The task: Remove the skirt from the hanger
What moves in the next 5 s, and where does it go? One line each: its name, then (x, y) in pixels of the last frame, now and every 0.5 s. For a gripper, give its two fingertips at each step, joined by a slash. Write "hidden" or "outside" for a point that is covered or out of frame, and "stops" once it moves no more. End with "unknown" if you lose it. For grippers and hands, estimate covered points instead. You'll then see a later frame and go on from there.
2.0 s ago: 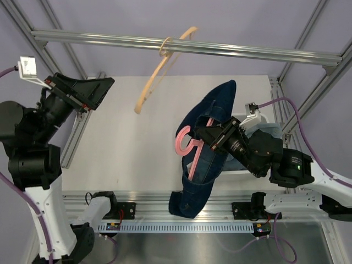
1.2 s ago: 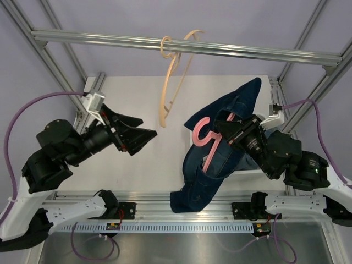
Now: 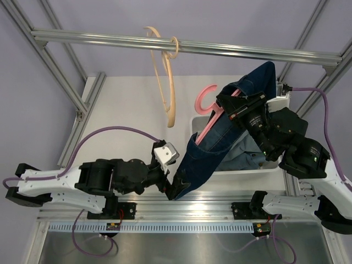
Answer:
dark blue denim skirt: (227, 128) (227, 132) (234, 140) (237, 138) (236, 140) (230, 144) (225, 145) (226, 144) (228, 142) (245, 141) (266, 137)
pink plastic hanger: (219, 115) (229, 115) (253, 119) (256, 113) (259, 113) (253, 118) (250, 118) (248, 117) (244, 114) (259, 112) (269, 116)
beige plastic hanger: (164, 73) (179, 72) (182, 73) (176, 73) (175, 75) (180, 73) stops
robot's left gripper: (176, 162)/(190, 183) (181, 168)/(183, 169) (161, 161)/(162, 161) (171, 154)/(186, 175) (179, 153)/(193, 176) (174, 161)/(174, 161) (172, 164)/(172, 164) (168, 164)/(169, 165) (173, 168)/(173, 168) (176, 164)/(177, 165) (181, 164)/(189, 180)
robot's right gripper: (220, 96)/(221, 98) (225, 95)/(226, 97) (271, 106)/(270, 109) (263, 98)/(262, 101) (260, 96)/(259, 99) (260, 103)/(259, 106) (262, 98)/(260, 101) (265, 97)/(263, 99) (265, 87)/(264, 90) (275, 83)/(273, 86) (274, 82)/(275, 85)

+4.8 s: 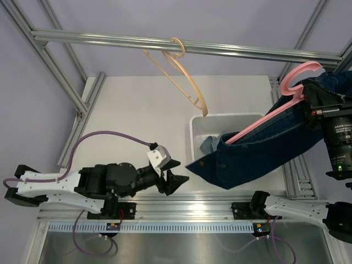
dark blue denim skirt: (272, 139) (257, 134) (241, 141) (236, 147) (231, 149) (226, 149) (217, 154) (208, 149) stops
pink plastic hanger: (283, 107) (248, 128) (222, 148) (209, 148) (202, 144) (195, 142) (185, 141) (183, 132) (183, 129) stops
beige plastic hanger: (178, 75) (179, 75) (175, 74) (178, 75) (175, 73) (175, 73) (169, 72) stops
robot's left gripper: (180, 164)/(188, 177) (185, 142)/(194, 162) (188, 156)/(190, 183) (187, 151)/(196, 164) (174, 144)/(183, 147) (176, 141)/(177, 142) (175, 138)/(176, 138) (171, 117)/(172, 118) (175, 111)/(176, 111) (177, 112)/(178, 112) (178, 113)/(179, 113)
robot's right gripper: (301, 80)/(300, 84) (239, 100)/(242, 102) (214, 131)/(216, 131) (199, 131)/(201, 131) (195, 127)/(198, 127) (187, 127)/(190, 127) (182, 124)/(200, 122) (197, 147)/(210, 142) (181, 184)/(194, 176) (180, 176)/(193, 171) (175, 179)/(187, 175)

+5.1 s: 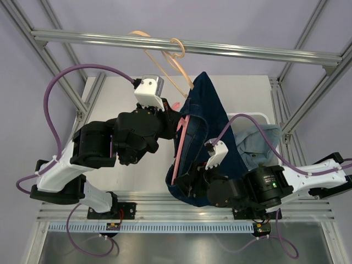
dark blue denim skirt: (206, 150) (202, 152) (204, 152) (214, 148) (229, 136) (238, 113) (236, 101) (249, 104) (275, 121) (243, 127) (230, 139)
pink plastic hanger: (185, 130) (182, 136) (183, 144) (181, 157) (173, 166) (164, 168) (160, 171) stops
beige plastic hanger: (171, 72) (174, 73) (176, 74) (178, 75) (176, 74) (174, 74) (176, 75) (176, 76) (180, 73) (177, 73) (179, 75)
robot's left gripper: (178, 113)/(179, 113) (179, 112)/(179, 112) (184, 112)/(185, 112) (170, 133)/(171, 134) (163, 140)/(163, 140) (150, 140)/(151, 140) (149, 143)/(149, 144) (148, 145)/(148, 145) (152, 145)/(152, 146) (151, 145)/(151, 146) (149, 145)/(149, 145)
robot's right gripper: (175, 179)/(186, 175) (172, 185)/(172, 185) (177, 195)/(177, 195) (213, 154)/(213, 154) (239, 88)/(239, 88) (253, 62)/(253, 62) (256, 39)/(256, 39) (307, 39)/(307, 39) (315, 56)/(315, 56) (260, 69)/(260, 69) (243, 111)/(243, 111)

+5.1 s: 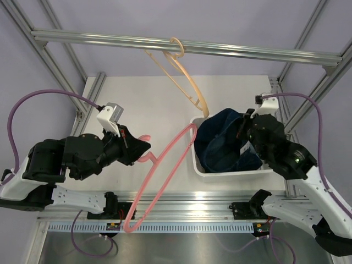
pink plastic hanger: (159, 173) (159, 165) (157, 157) (163, 150) (166, 147) (163, 146) (156, 142) (155, 142) (147, 122) (141, 103) (137, 87)
robot's left gripper: (148, 144)/(149, 144) (143, 138)/(144, 138) (142, 130)/(143, 130) (153, 122)/(153, 122) (151, 121)/(152, 121) (149, 120)/(150, 120) (125, 125)/(149, 123) (114, 124)/(133, 122) (113, 112)/(130, 114) (112, 121)/(130, 124) (115, 128)/(134, 131)
robot's right gripper: (238, 120)/(238, 120) (223, 144)/(223, 144) (213, 135)/(232, 142) (200, 138)/(218, 138) (151, 173)/(167, 163) (150, 175)/(158, 171) (156, 173)/(157, 172) (160, 173)/(161, 172) (154, 162)/(155, 162) (143, 120)/(144, 120) (132, 102)/(132, 103)

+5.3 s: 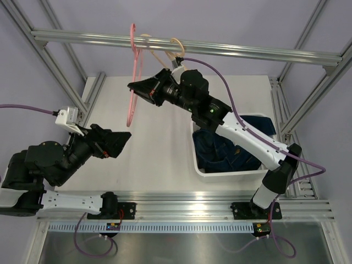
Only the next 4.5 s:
pink plastic hanger: (134, 76) (141, 76) (145, 81) (147, 82) (150, 81) (153, 80) stops
beige plastic hanger: (178, 74) (184, 74) (188, 74) (190, 74) (186, 75) stops
robot's left gripper: (112, 131)/(130, 133) (111, 131)/(130, 133) (112, 132)/(130, 134) (112, 132)/(131, 134) (113, 132)/(131, 134) (113, 133)/(131, 135) (117, 133)/(135, 136) (119, 133)/(138, 136) (128, 136)/(148, 139) (133, 147)/(152, 150)
robot's right gripper: (131, 87)/(131, 88) (135, 85)/(135, 86) (138, 90)/(139, 90) (141, 92)/(141, 93) (143, 95)/(148, 101) (145, 95)/(156, 105) (152, 97)/(167, 106) (156, 106)/(175, 111) (174, 113)/(195, 116) (202, 131)/(222, 133)

